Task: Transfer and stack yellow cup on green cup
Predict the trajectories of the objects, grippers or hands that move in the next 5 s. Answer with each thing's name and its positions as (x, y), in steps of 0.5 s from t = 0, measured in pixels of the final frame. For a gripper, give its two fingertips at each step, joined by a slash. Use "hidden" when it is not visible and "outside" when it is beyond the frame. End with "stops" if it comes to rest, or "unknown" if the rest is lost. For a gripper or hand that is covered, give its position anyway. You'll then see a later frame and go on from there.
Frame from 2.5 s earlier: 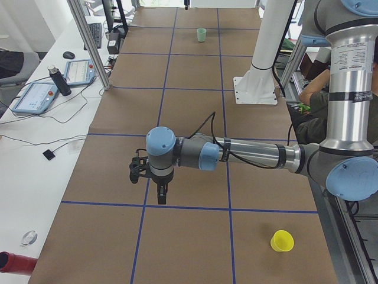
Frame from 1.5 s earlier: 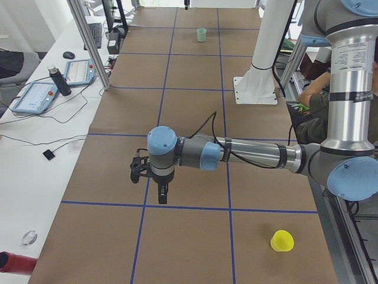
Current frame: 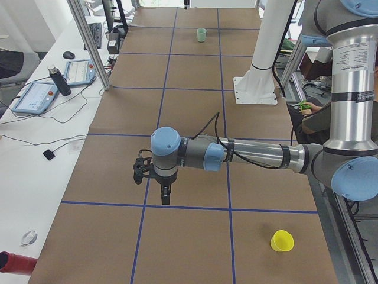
robot's left gripper: (166, 201)/(167, 180) (171, 201)/(171, 180) (180, 201)/(178, 180) (182, 197)/(176, 177) (185, 186)/(173, 170) (192, 190)/(177, 179) (210, 205)/(193, 198) (232, 214)/(212, 215) (249, 214)/(230, 220) (264, 218)/(246, 226) (269, 226)/(252, 235)

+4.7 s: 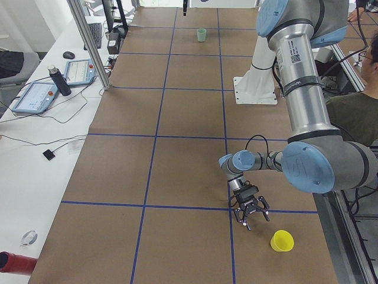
yellow cup: (282, 241) (282, 241) (282, 241) (282, 241) (282, 241) (282, 242) (284, 242) (285, 243) (288, 249) (293, 260) (294, 264)
robot's left gripper: (267, 220)/(249, 229) (271, 229)/(254, 238) (277, 231)/(260, 241) (282, 230)/(265, 240) (285, 235)/(269, 244) (287, 235)/(270, 244) (289, 240)/(272, 249) (289, 241)/(273, 249) (293, 251)/(280, 258) (299, 261)/(284, 268) (305, 267)/(288, 274)

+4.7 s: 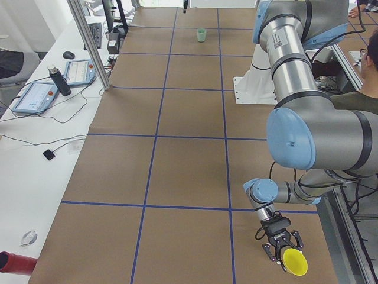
yellow cup: (295, 262) (294, 266) (293, 269) (279, 265) (261, 259) (244, 253) (217, 231) (186, 205) (162, 181) (152, 161) (147, 138)
robot's left gripper: (302, 264)/(286, 271) (306, 269)/(289, 276) (305, 272)/(288, 279) (293, 272)/(275, 275) (277, 265)/(260, 265) (255, 263)/(239, 260) (228, 246)/(214, 240) (195, 226)/(183, 220) (168, 194)/(161, 187) (151, 164)/(148, 156) (144, 143)/(144, 135)

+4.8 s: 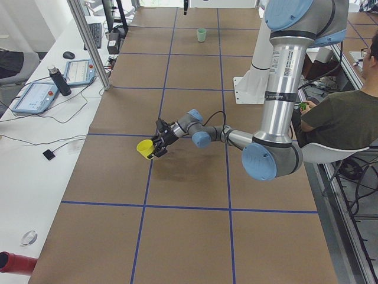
yellow cup: (146, 149) (149, 121) (152, 94) (159, 81) (167, 69) (171, 67) (175, 65) stops
robot's left gripper: (146, 152)/(145, 144) (142, 126)/(142, 118) (149, 106)/(151, 98) (159, 88)/(161, 81) (166, 77)/(170, 70) (169, 71)/(175, 66) (172, 73)/(178, 68) (174, 72)/(181, 68) stops
robot's right gripper: (185, 17)/(185, 12) (185, 17)/(185, 12) (182, 17)/(181, 12) (178, 23)/(176, 18) (175, 33)/(171, 28) (174, 41)/(170, 37) (175, 50)/(173, 46) (172, 55)/(171, 51) (170, 59)/(169, 55) (174, 62)/(173, 59) (176, 63)/(175, 61)

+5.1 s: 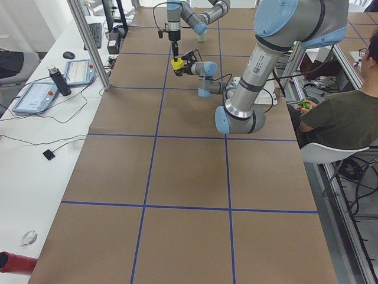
yellow cup: (177, 64) (177, 64) (178, 64) (178, 63) (177, 56) (175, 43) (181, 33) (189, 25) (195, 20) (197, 21) (199, 23)
robot's left gripper: (175, 71)/(182, 66) (175, 71)/(182, 66) (175, 71)/(182, 66) (175, 71)/(184, 65) (175, 68)/(185, 62) (175, 72)/(185, 65) (166, 84)/(174, 74) (157, 101)/(161, 89) (138, 118)/(143, 106) (132, 125)/(138, 113) (132, 125)/(138, 113)
robot's right gripper: (176, 63)/(175, 61) (177, 63)/(176, 61) (177, 63)/(176, 62) (177, 62)/(177, 62) (176, 58)/(176, 57) (174, 44)/(174, 44) (180, 26)/(180, 25) (191, 18)/(191, 18) (196, 17)/(197, 17) (198, 19)/(198, 19) (199, 21)/(199, 21)

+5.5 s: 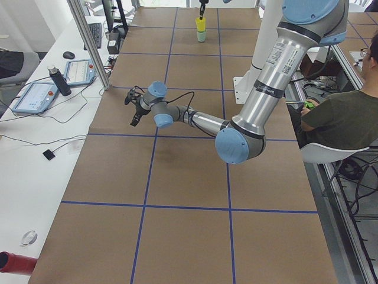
yellow cup: (201, 24) (201, 25) (201, 27) (201, 32) stops
robot's left gripper: (132, 124)/(138, 113) (132, 124)/(138, 112) (132, 124)/(138, 112) (132, 124)/(138, 113) (131, 125)/(137, 113) (121, 134)/(128, 122) (121, 151)/(129, 136) (138, 167)/(147, 151) (139, 187)/(148, 169) (144, 197)/(151, 177) (155, 207)/(161, 186)
robot's right gripper: (201, 22)/(201, 22) (201, 22)/(202, 22) (201, 23)/(201, 23) (201, 24)/(201, 23) (200, 25)/(201, 21) (192, 27)/(193, 23) (186, 26)/(187, 22) (182, 22)/(183, 17) (185, 14)/(185, 9) (187, 13)/(187, 8) (188, 13)/(188, 7)

